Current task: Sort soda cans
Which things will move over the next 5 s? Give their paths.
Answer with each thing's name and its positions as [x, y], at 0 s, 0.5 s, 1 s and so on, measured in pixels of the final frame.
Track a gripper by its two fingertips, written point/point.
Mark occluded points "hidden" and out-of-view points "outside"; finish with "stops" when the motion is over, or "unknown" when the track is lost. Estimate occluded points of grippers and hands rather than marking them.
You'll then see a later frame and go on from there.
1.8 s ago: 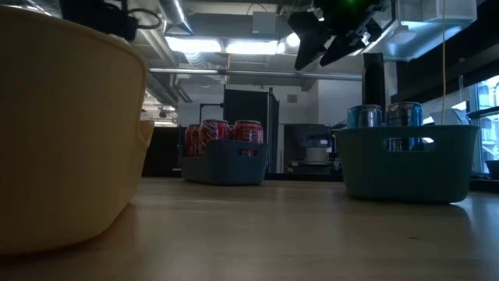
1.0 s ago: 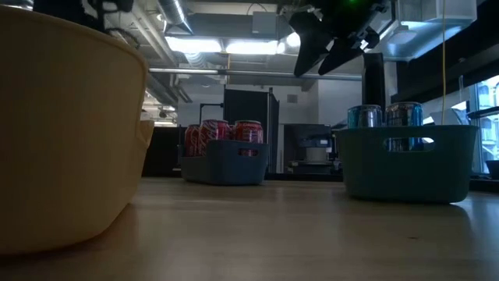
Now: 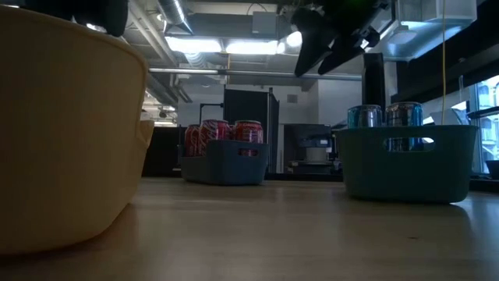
blue and silver slim can: hidden hidden [200, 42] [273, 25] [304, 11] [312, 10] [327, 14] [367, 56] [400, 108] [412, 135] [414, 137]
robot's left gripper: [20, 117]/[14, 116] [68, 92]/[67, 83] [182, 33]/[183, 10] [248, 26]/[250, 4] [269, 15]/outside outside outside [357, 33]/[367, 12] [393, 92]/[410, 78] [399, 118]/[417, 108] [401, 114]/[427, 101]
robot's right gripper: [297, 74]/[319, 73] [306, 62]/[324, 65] [327, 2]/[341, 23] outside outside [336, 18]/[336, 19] [345, 18]/[345, 19] outside outside stops

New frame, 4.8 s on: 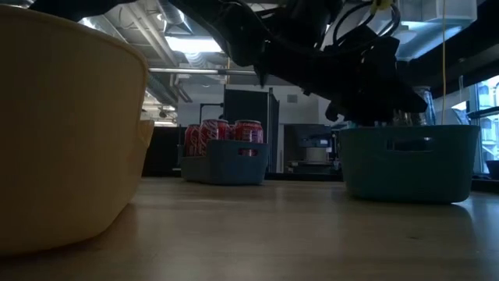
robot's left gripper: [399, 116]/[422, 104] [388, 100]/[410, 86] [296, 66]/[301, 51] [180, 15]/outside outside outside outside outside outside outside outside

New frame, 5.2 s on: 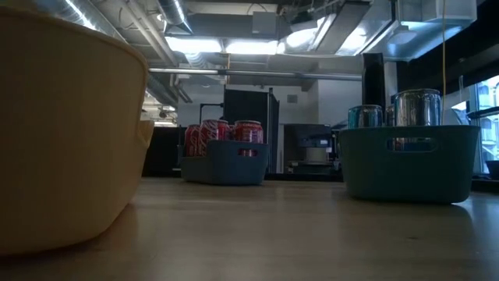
blue and silver slim can: hidden hidden [299, 35] [340, 29] [355, 52] [370, 74] [374, 109] [376, 141] stops
robot's left gripper: outside outside [290, 39]/[293, 12] [320, 29]/[320, 2] [357, 19]/outside [364, 50]/[375, 30] [376, 104]/[393, 97] [375, 129]/[393, 123] [371, 128]/[393, 120] [347, 86]/[367, 72] [283, 38]/[290, 13]
robot's right gripper: outside outside [381, 14]/[381, 14] [378, 37]/[378, 37] [367, 61]/[368, 61] outside outside outside outside outside outside

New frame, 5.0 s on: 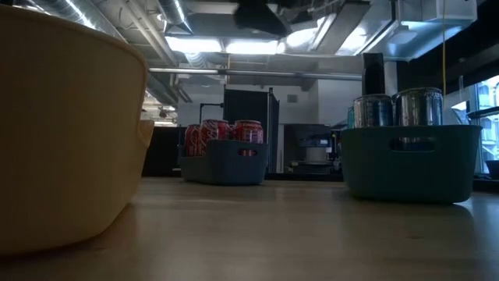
robot's left gripper: [283, 38]/[290, 13] [161, 49]/[162, 20] [72, 37]/[51, 7] outside outside outside outside outside outside outside [43, 27]/outside
robot's right gripper: outside [364, 17]/[364, 17] [354, 36]/[355, 36] [345, 47]/[345, 47] [341, 52]/[342, 52] [341, 51]/[341, 51] [339, 50]/[340, 50] [339, 50]/[340, 50] [338, 49]/[339, 49] [337, 47]/[337, 47] [284, 16]/[284, 16]

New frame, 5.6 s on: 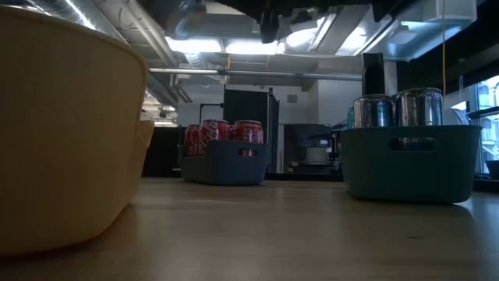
white slim can with red and teal print: [168, 8] [172, 7] [111, 12] [100, 55] [143, 100] [163, 122] [172, 128] [177, 131] [175, 133] stops
yellow plastic basket: [69, 131] [69, 131] [69, 131] [69, 131] [108, 147] [131, 155] [159, 156] [174, 156] stops
robot's left gripper: outside outside outside [119, 71]/[115, 44] [153, 95]/[148, 93] [175, 100]/[173, 101] [177, 114]/[184, 113] [174, 118]/[183, 117] [170, 82]/[178, 76] [178, 28]/[169, 9] [188, 11]/outside
robot's right gripper: outside [188, 4]/[188, 5] outside outside [237, 2]/[237, 3] stops

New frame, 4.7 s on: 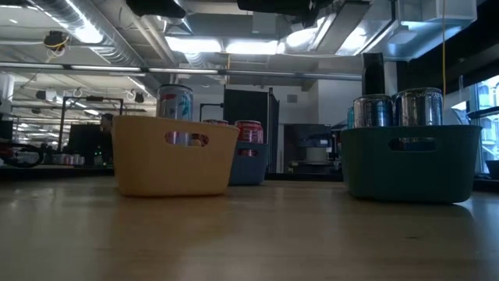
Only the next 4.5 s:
robot's left gripper: [184, 19]/outside [174, 4]/outside outside outside outside outside outside outside outside outside
robot's right gripper: [238, 5]/[238, 6] [238, 7]/[239, 8] [240, 15]/[240, 15] [240, 16]/[241, 17] [238, 31]/[238, 32] [236, 40]/[236, 40] [236, 40]/[236, 41] [236, 40]/[236, 41] [238, 33]/[239, 33] [249, 18]/[249, 19]

